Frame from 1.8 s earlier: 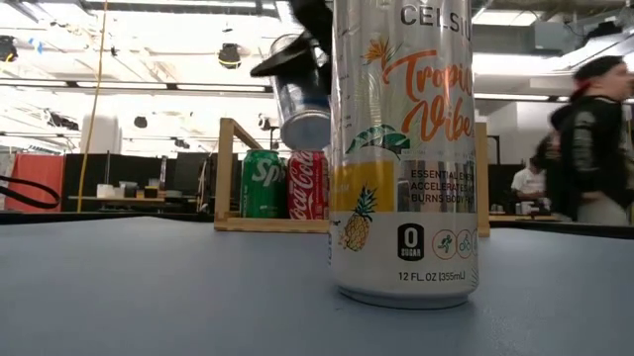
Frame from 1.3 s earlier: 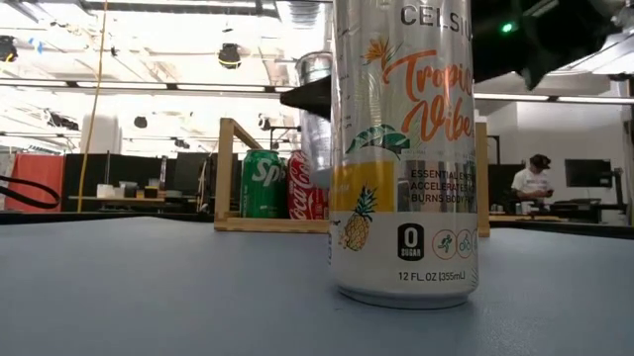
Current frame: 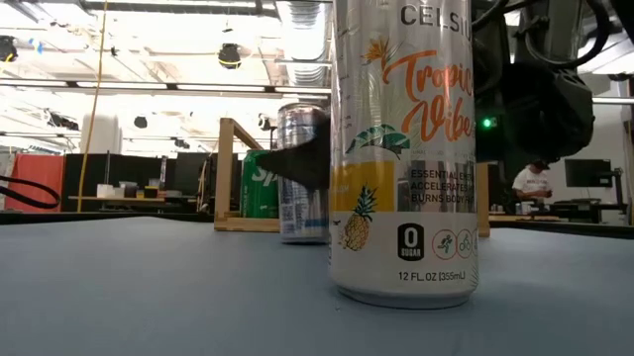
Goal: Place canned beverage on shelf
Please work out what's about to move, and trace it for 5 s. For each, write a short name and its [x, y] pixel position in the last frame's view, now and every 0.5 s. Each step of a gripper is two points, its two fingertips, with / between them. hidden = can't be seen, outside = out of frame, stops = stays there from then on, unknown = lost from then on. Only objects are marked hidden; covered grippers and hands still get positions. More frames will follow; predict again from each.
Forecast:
blue and silver Red Bull can: [304, 174] [304, 174] [304, 174] [304, 174] [304, 174] [304, 174] [304, 174] [304, 174] [320, 171] [337, 169] hidden
right gripper: [255, 160]/[272, 164] [251, 113]/[262, 126] outside [302, 61]/[359, 51] [273, 108]/[349, 102] [277, 120]/[348, 116] [278, 128]/[345, 124] [278, 136]/[343, 133] [297, 135]/[345, 133] [317, 133]/[363, 131] outside

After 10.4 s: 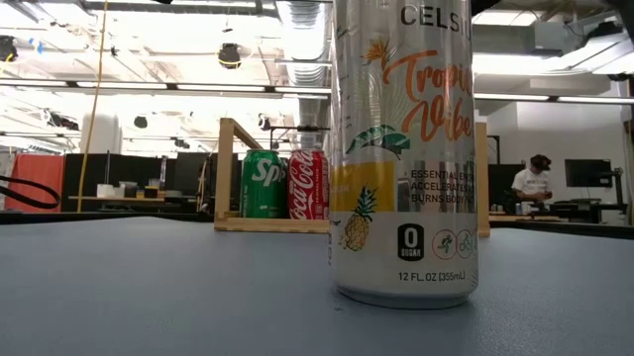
Celsius Tropical Vibe can: [403, 150] [403, 150] [403, 150] [403, 150] [403, 150] [401, 150] [394, 150] [394, 150] [392, 148] [387, 131] [398, 66]
left gripper: outside [169, 3]/[169, 3] [169, 3]/[169, 3] [169, 3]/[169, 3] [169, 3]/[169, 3] [166, 3]/[166, 3] [163, 5]/[163, 5] [163, 5]/[163, 5] [163, 5]/[121, 2] [163, 5]/[111, 1] [162, 7]/[110, 1]

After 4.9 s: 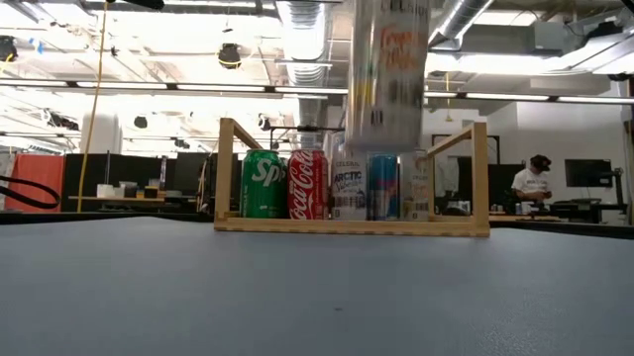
Celsius Tropical Vibe can: [387, 67] [442, 63] [433, 121] [421, 153] [419, 174] [421, 184] stops
right gripper: outside [447, 31]/[439, 40] [432, 96]/[428, 97] [418, 132]/[416, 130] [417, 154]/[414, 152] [421, 166]/[416, 163] [423, 167]/[416, 164] [425, 168]/[416, 164] [428, 162]/[418, 158] [438, 127]/[435, 122] [498, 59]/[506, 52]

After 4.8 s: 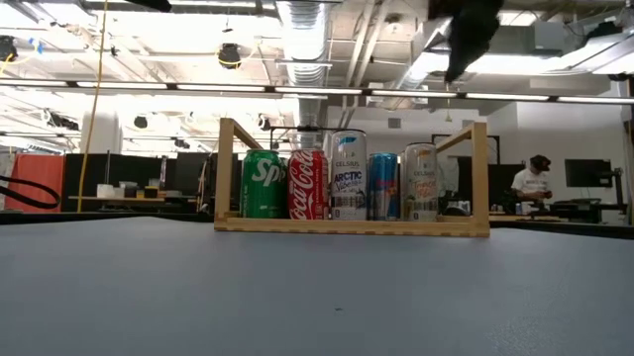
Celsius Tropical Vibe can: hidden hidden hidden hidden hidden hidden hidden hidden [616, 133] [559, 184] [506, 217]
right gripper: [448, 83]/[458, 77] [548, 36]/[555, 28] outside outside outside outside outside outside [600, 93]/[573, 101] [606, 77]/[582, 81] [546, 111]/[520, 104]

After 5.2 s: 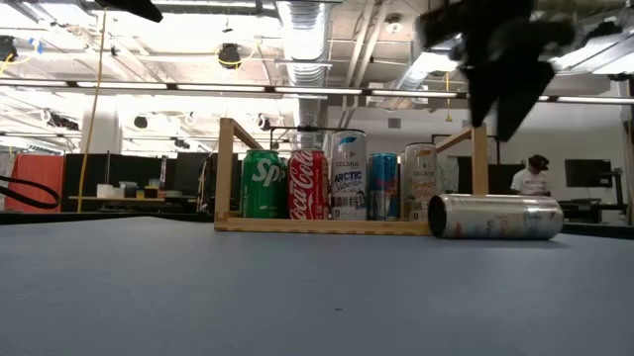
Celsius Tropical Vibe can: [495, 217] [495, 217] [454, 184] [412, 151] [397, 138] [401, 142] [407, 158] [416, 166] stops
right gripper: [503, 141]/[475, 128] [477, 222]/[458, 216] [426, 169]/[419, 167] [376, 115]/[380, 118] [366, 87]/[370, 96] [382, 84]/[378, 98] [391, 105]/[387, 116] [426, 115]/[427, 135] [437, 68]/[433, 62] [427, 61]/[421, 42] [423, 93]/[415, 101]

